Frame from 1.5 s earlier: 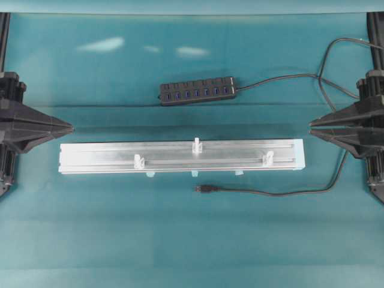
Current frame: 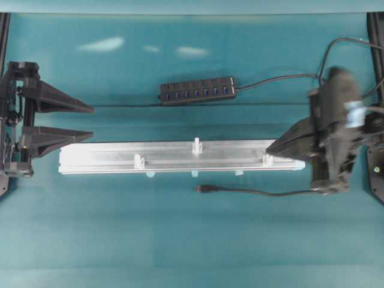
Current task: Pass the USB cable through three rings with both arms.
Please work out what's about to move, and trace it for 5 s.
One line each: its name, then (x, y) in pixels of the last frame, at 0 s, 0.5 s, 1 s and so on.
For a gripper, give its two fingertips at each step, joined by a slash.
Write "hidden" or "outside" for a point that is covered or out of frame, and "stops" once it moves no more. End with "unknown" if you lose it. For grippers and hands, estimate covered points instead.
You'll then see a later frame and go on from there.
black USB cable with plug: (207, 188) (207, 188) (207, 188) (207, 188) (207, 188) (207, 188) (207, 188) (207, 188) (207, 188) (209, 186) (211, 181)
robot's right gripper: (272, 149)/(272, 149) (254, 166)/(254, 155) (243, 198)/(239, 159) (235, 202)/(231, 165) (225, 205)/(224, 169) (226, 206)/(225, 171) (225, 208)/(224, 173) (225, 209)/(224, 175) (224, 207)/(223, 173) (224, 200)/(224, 175) (227, 184)/(227, 183)

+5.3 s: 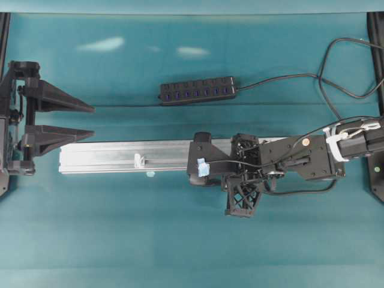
black USB cable with plug: (211, 181) (211, 183) (210, 185) (212, 185) (223, 170) (252, 145) (285, 135) (302, 129) (311, 130) (305, 141) (296, 150)
robot's right gripper: (227, 186)/(228, 186) (228, 188)/(228, 188) (227, 194)/(227, 193) (228, 191)/(228, 190) (234, 164)/(234, 164) (269, 136)/(269, 135) (306, 125)/(306, 125) (320, 124)/(319, 123) (334, 130)/(334, 129) (326, 157)/(326, 157) (320, 155)/(320, 154)

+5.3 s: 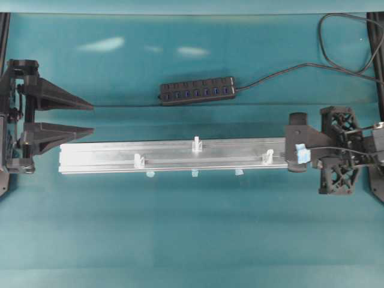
black USB cable with plug: (287, 154) (278, 156) (274, 157) (270, 156) (262, 156) (258, 156) (256, 156) stops
robot's left gripper: (92, 105)/(91, 131) (92, 104)/(91, 131) (91, 101)/(91, 128) (95, 103)/(95, 129) (116, 102)/(117, 130) (167, 106)/(170, 142) (215, 120)/(218, 152) (245, 133)/(248, 164) (259, 149)/(261, 180) (260, 146)/(262, 173) (262, 154)/(262, 163)
robot's right gripper: (311, 157)/(311, 156) (301, 157)/(301, 156) (292, 158)/(292, 158) (289, 158)/(289, 157) (280, 158)/(280, 157) (277, 158)/(277, 158) stops

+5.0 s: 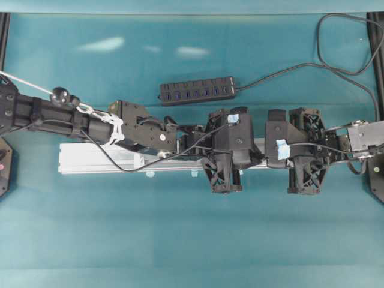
black USB cable with plug: (254, 156) (254, 156) (240, 157) (234, 152) (232, 153) (232, 154) (232, 154) (232, 154) (231, 153) (226, 151) (218, 146)
robot's left gripper: (262, 154)/(262, 163) (260, 155)/(260, 164) (247, 155)/(247, 164) (241, 148)/(242, 157) (241, 151)/(242, 160) (241, 151)/(242, 161) (241, 151)/(242, 161) (241, 151)/(241, 161) (240, 151)/(241, 161) (223, 137)/(228, 177) (185, 125)/(189, 167)
robot's right gripper: (274, 158)/(274, 158) (274, 164)/(274, 156) (277, 173)/(280, 134) (264, 169)/(267, 129) (246, 171)/(250, 137) (248, 173)/(251, 141) (247, 164)/(248, 151) (247, 158)/(247, 156) (247, 158)/(247, 156) (244, 157)/(244, 156) (236, 148)/(236, 147)

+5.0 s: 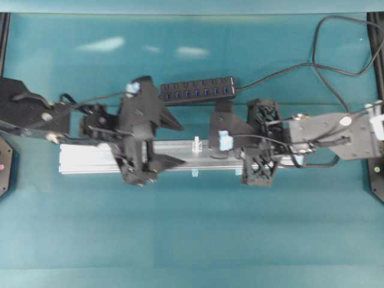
black USB cable with plug: (218, 146) (206, 143) (204, 142) (203, 144) (196, 145) (186, 145) (185, 145) (185, 145) (185, 145) (185, 145) (177, 145)
robot's left gripper: (184, 125)/(188, 167) (165, 125)/(169, 166) (160, 126)/(164, 166) (159, 124)/(164, 164) (159, 124)/(164, 164) (164, 126)/(168, 165) (178, 127)/(181, 166) (185, 129)/(189, 165) (188, 138)/(190, 157) (189, 143)/(190, 151) (187, 144)/(188, 152)
robot's right gripper: (236, 148)/(236, 147) (227, 143)/(227, 142) (219, 141)/(219, 140) (222, 147)/(222, 146) (213, 148)/(213, 147) (202, 147)/(202, 145) (201, 146)/(201, 145) (200, 146)/(200, 144) (200, 146)/(200, 144) (202, 146)/(202, 145) (207, 157)/(208, 137)

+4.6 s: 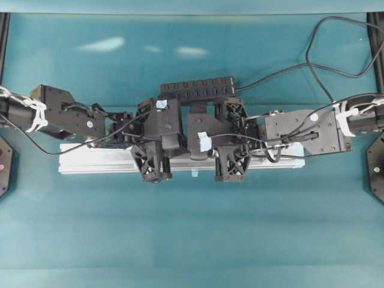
black USB cable with plug: (185, 145) (175, 145) (167, 144) (164, 143) (164, 144) (164, 144) (164, 145) (164, 145) (165, 145) (166, 146) (165, 151)
robot's left gripper: (189, 143)/(190, 151) (183, 145)/(184, 152) (172, 141)/(173, 148) (169, 142)/(170, 150) (169, 142)/(170, 150) (169, 142)/(170, 150) (169, 143)/(170, 151) (169, 143)/(170, 151) (171, 143)/(171, 151) (172, 134)/(174, 158) (166, 125)/(169, 161)
robot's right gripper: (203, 146)/(203, 145) (207, 162)/(207, 131) (202, 161)/(203, 125) (185, 156)/(187, 119) (179, 157)/(180, 122) (179, 146)/(179, 142) (178, 147)/(178, 145) (179, 147)/(179, 146) (179, 148)/(179, 147) (179, 148)/(179, 147) (181, 154)/(181, 152)

